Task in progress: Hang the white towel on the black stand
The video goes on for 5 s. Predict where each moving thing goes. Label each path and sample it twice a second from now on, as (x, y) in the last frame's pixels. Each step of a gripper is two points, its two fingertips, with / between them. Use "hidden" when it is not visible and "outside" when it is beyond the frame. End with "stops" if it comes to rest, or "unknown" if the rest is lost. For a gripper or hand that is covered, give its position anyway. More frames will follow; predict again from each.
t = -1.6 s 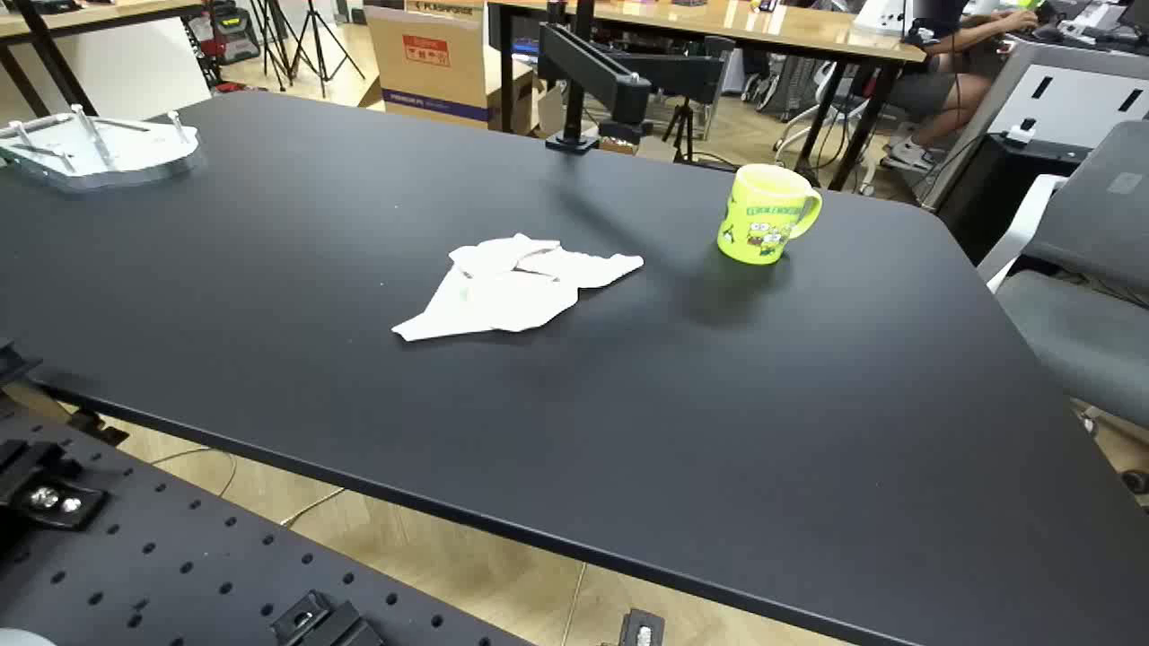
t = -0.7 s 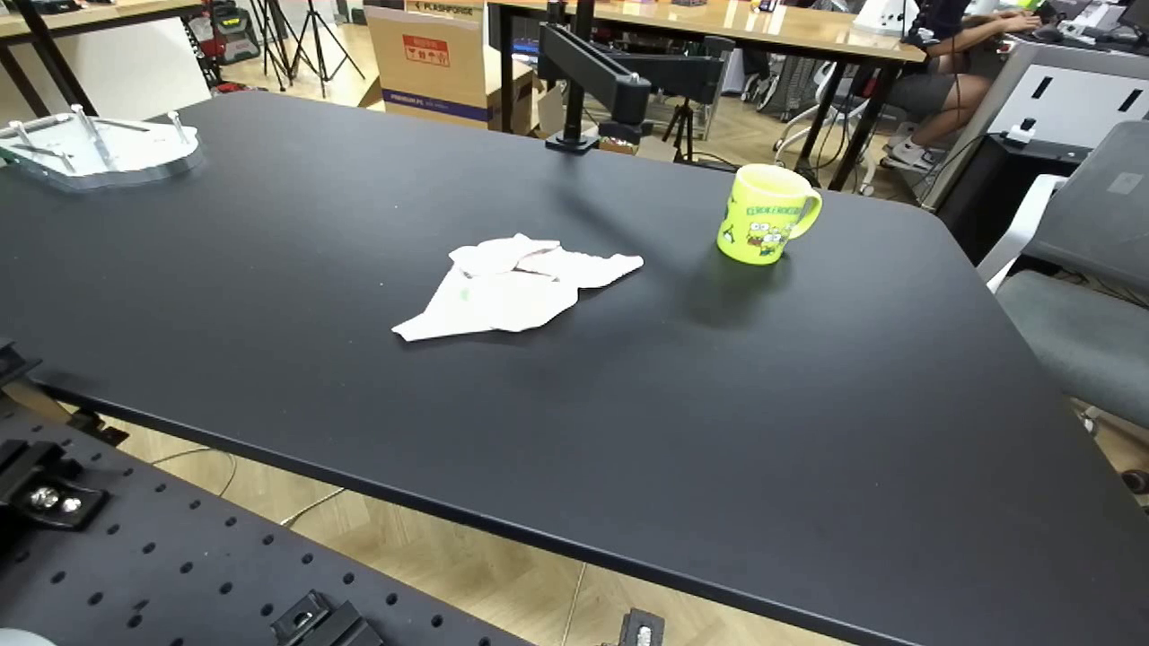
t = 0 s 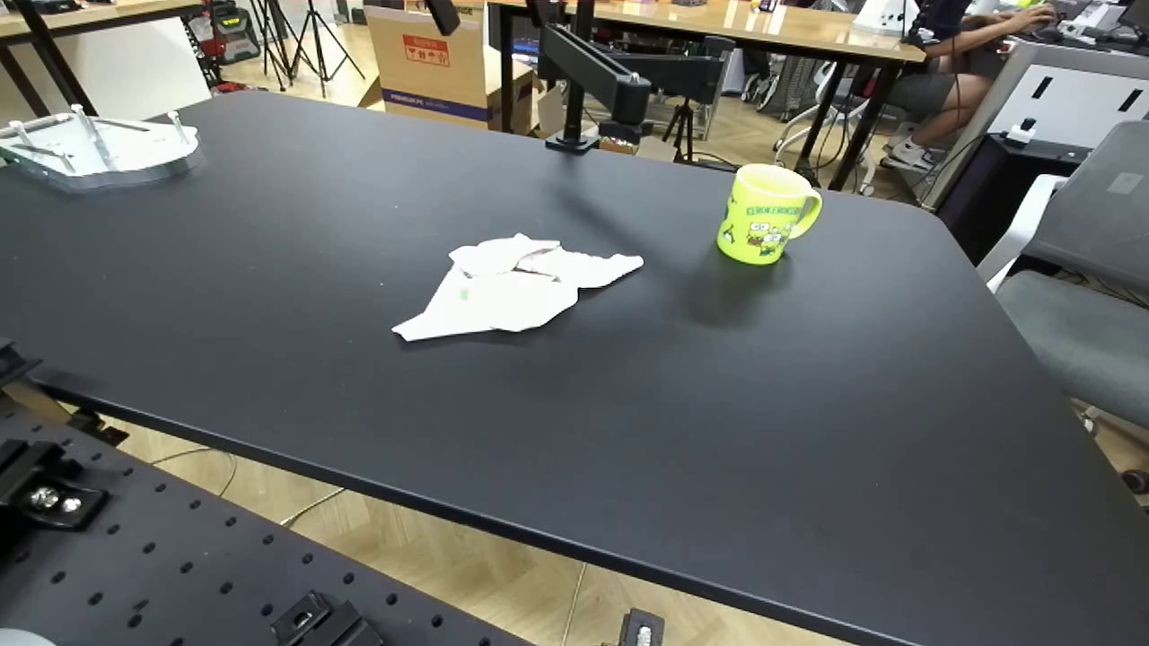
white patterned towel: (512, 287) (512, 287) (512, 287) (512, 287) (512, 287) (512, 287) (512, 289) (501, 276) (479, 243) (457, 211) (469, 135)
gripper: (540, 20)/(455, 29) (554, 116)/(477, 114) (555, 130)/(480, 126) (543, 201)/(479, 184) (550, 241)/(493, 216) (558, 270)/(506, 240) (547, 272)/(517, 253) (530, 262)/(527, 260) (502, 248)/(500, 247) (458, 192)/(456, 191) (451, 37)/(448, 37)

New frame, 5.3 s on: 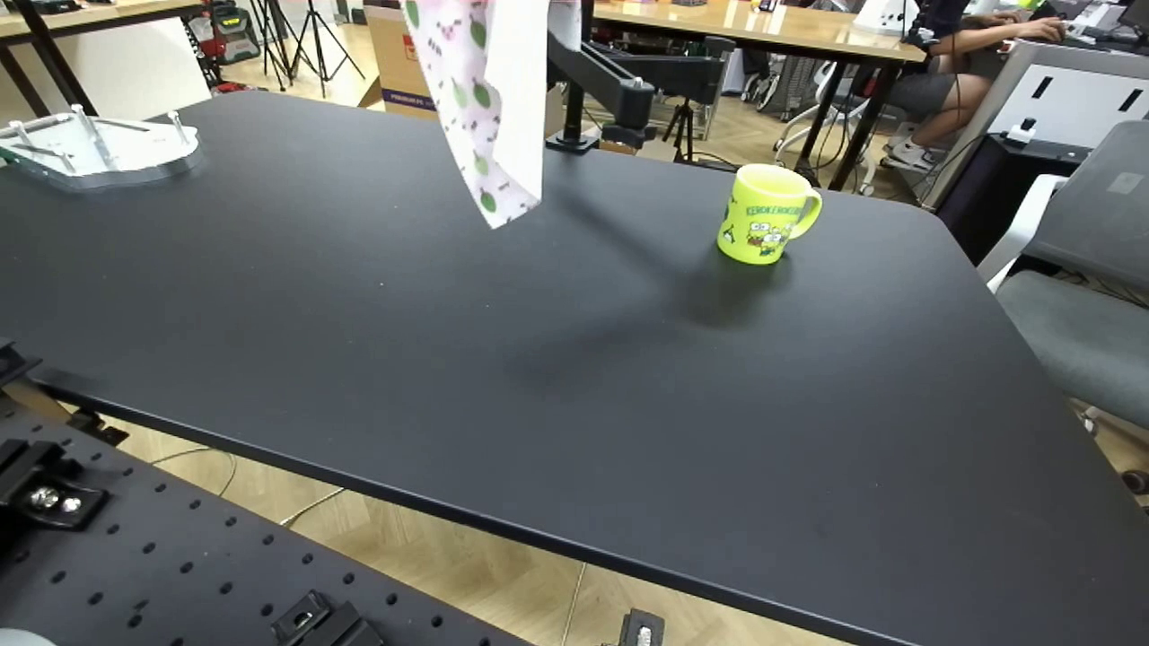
white patterned towel: (492, 75) (547, 69) (601, 63) (617, 67) (607, 77) (596, 88) (562, 177) (522, 285) (513, 307) stops
gripper: outside outside outside outside (593, 31)/(589, 31) (579, 35)/(556, 36) (610, 1)/(532, 6) outside outside (516, 99)/(441, 91) (502, 246)/(446, 218)

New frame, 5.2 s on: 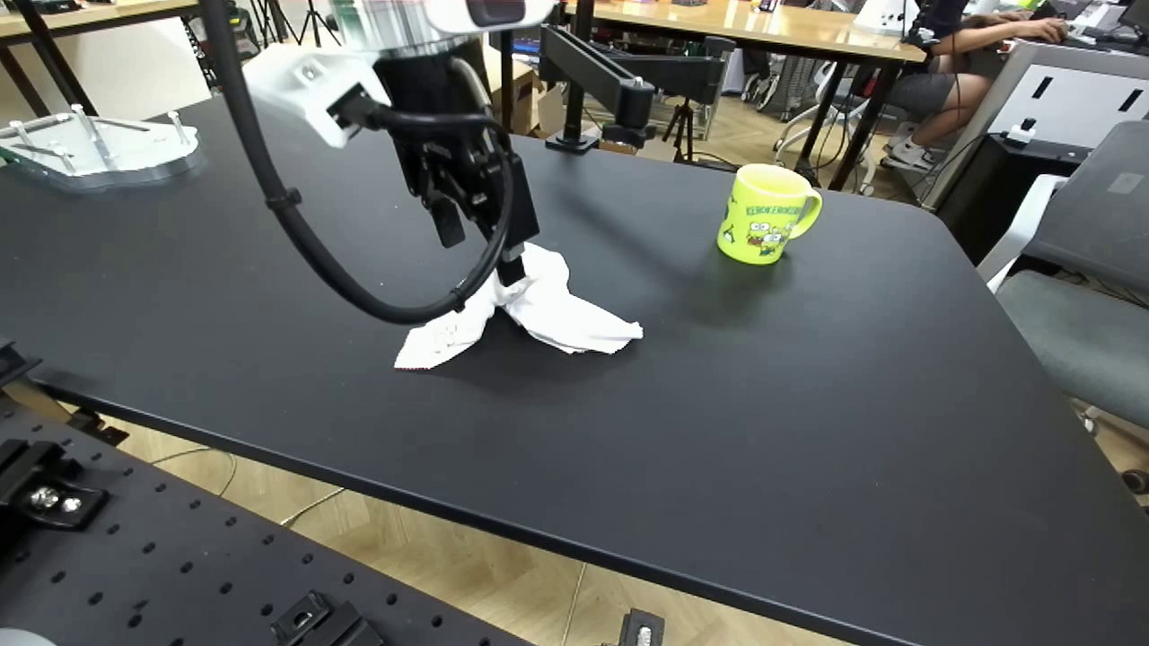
white patterned towel: (513, 307) (513, 308) (513, 308) (513, 313) (506, 268) (513, 123) (583, 49) (627, 16) (612, 51) (599, 77) (591, 83)
gripper: (512, 277)/(456, 244) (531, 315)/(477, 276) (554, 301)/(503, 271) (521, 295)/(500, 283) (489, 247)/(486, 246) (497, 83)/(493, 83) outside outside outside (599, 31)/(594, 32) (576, 55)/(571, 55)

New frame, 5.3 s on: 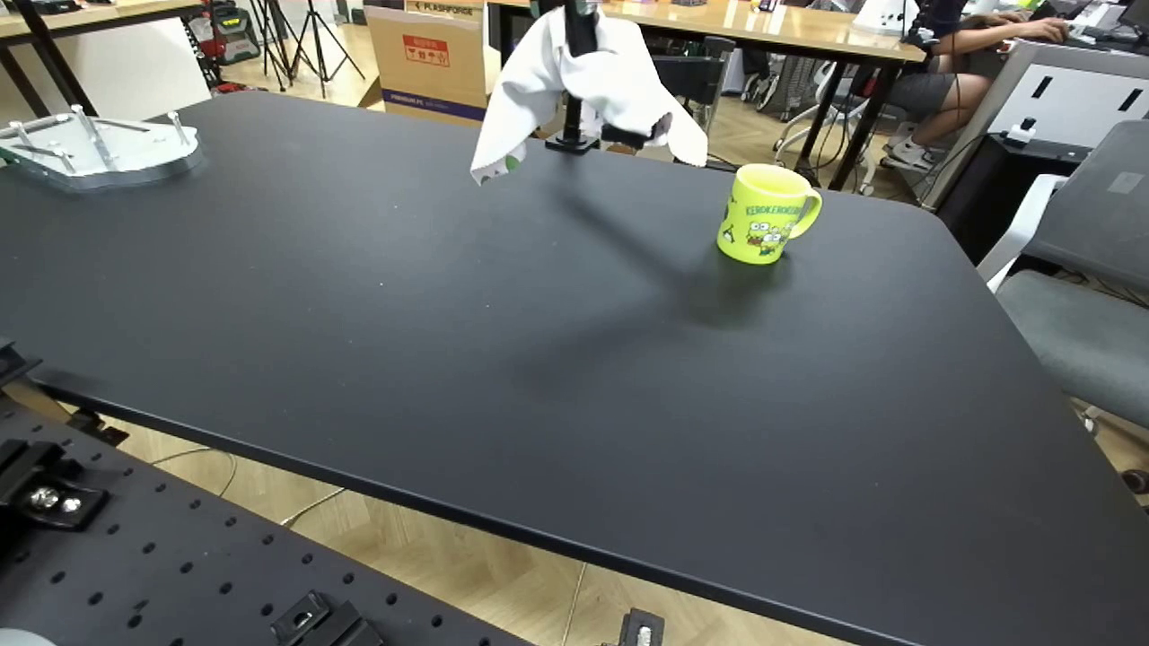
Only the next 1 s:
gripper: (585, 53)/(563, 56) (604, 7)/(537, 18) outside

